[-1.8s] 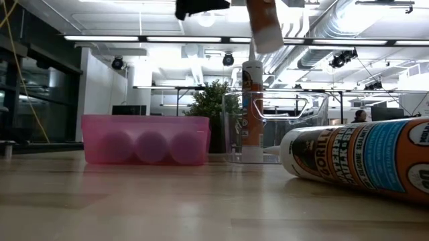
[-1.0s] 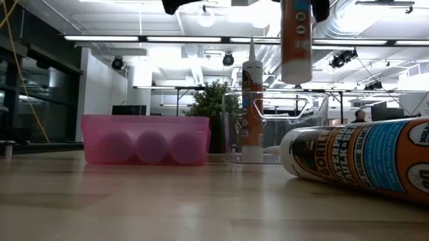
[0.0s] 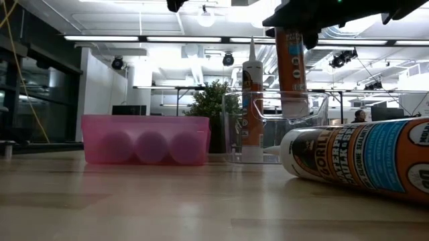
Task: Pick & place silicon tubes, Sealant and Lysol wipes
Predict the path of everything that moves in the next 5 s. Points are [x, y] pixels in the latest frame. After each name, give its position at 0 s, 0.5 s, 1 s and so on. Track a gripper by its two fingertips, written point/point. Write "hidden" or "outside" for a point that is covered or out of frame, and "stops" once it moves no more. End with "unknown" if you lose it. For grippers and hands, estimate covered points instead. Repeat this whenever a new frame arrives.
orange and white sealant tube: [291, 57] [284, 64] [277, 72] [279, 79] [283, 83] [284, 85] [282, 91] [281, 95] [283, 96] stops
robot's right gripper: [261, 25]/[264, 34] [255, 30]/[257, 38] [246, 42]/[250, 49] [249, 48]/[252, 56] [255, 51]/[259, 58] [256, 54]/[259, 61] [256, 55]/[259, 62] [251, 64]/[254, 71] [251, 67]/[255, 74] [252, 63]/[257, 74] [264, 48]/[268, 60]

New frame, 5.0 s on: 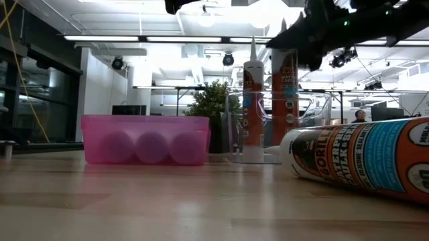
robot's left gripper: outside outside [204, 6]/outside [190, 13]/outside [165, 23]/outside [138, 3]/outside [85, 6]/outside [67, 29]/outside [67, 40]/outside [75, 43]/[34, 9] [81, 46]/[48, 15]
robot's right gripper: [264, 48]/[268, 60] [290, 12]/[292, 27] outside/[328, 7] outside/[426, 22] outside [363, 75]/[404, 107] [337, 73]/[374, 106] [327, 118]/[370, 144] [322, 128]/[368, 153] [320, 168]/[369, 188] [300, 161]/[350, 184]

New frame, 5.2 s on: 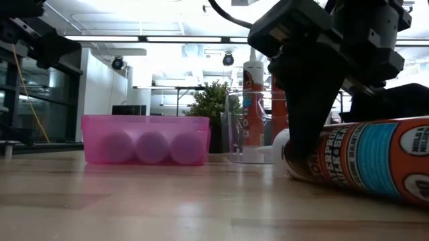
orange and white sealant tube: [363, 158] [363, 158] [364, 157] [365, 157] [340, 60] [250, 18] [236, 29] [233, 26] [236, 53] [237, 74] [237, 86]
robot's right gripper: [301, 163]/[350, 185] [294, 174]/[343, 195] [306, 183]/[345, 196] [311, 183]/[348, 197] [259, 72]/[287, 89] outside/[239, 4] [214, 5]/[233, 11] [214, 2]/[233, 5] [216, 29]/[235, 30] [217, 47]/[236, 49] [217, 57]/[236, 58]

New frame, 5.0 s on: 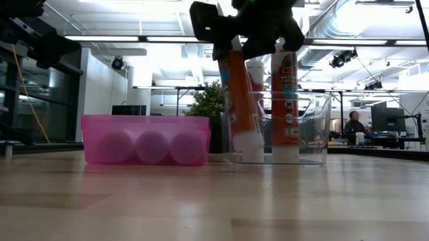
orange and white sealant tube: [237, 86] [234, 90] [232, 94] [232, 96] [233, 95] [234, 93] [234, 89] [235, 86] stops
robot's right gripper: [217, 57]/[236, 58] [212, 65]/[232, 66] [211, 65]/[231, 67] [209, 65]/[232, 68] [209, 66]/[232, 68] [209, 65]/[232, 66] [214, 53]/[236, 54] [213, 50]/[235, 52] [215, 42]/[237, 44] [214, 44]/[236, 46] [212, 47]/[234, 50]

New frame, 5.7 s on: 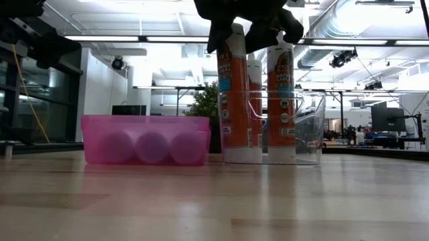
robot's right gripper: [211, 52]/[235, 56] [210, 52]/[237, 56] [215, 45]/[241, 49] [220, 33]/[244, 38] [219, 19]/[243, 26] outside outside outside [301, 8]/[302, 12] [311, 17]/[310, 17] [327, 29]/[327, 29]

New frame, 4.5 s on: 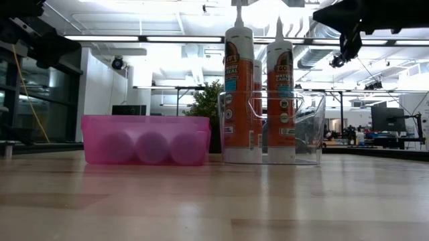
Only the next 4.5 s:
robot's left gripper: [77, 45]/[38, 12] [77, 45]/[38, 12] [77, 45]/[38, 12] [77, 45]/[38, 12] [77, 45]/[38, 12] [77, 45]/[38, 12] [81, 55]/[47, 25] [106, 63]/[90, 34] [113, 70]/[107, 45] [113, 70]/[107, 46]
robot's right gripper: [311, 17]/[310, 17] [327, 29]/[327, 29] [330, 41]/[330, 41] [337, 74]/[337, 74] [341, 83]/[341, 83] [330, 83]/[330, 84] [327, 85]/[327, 86] stops

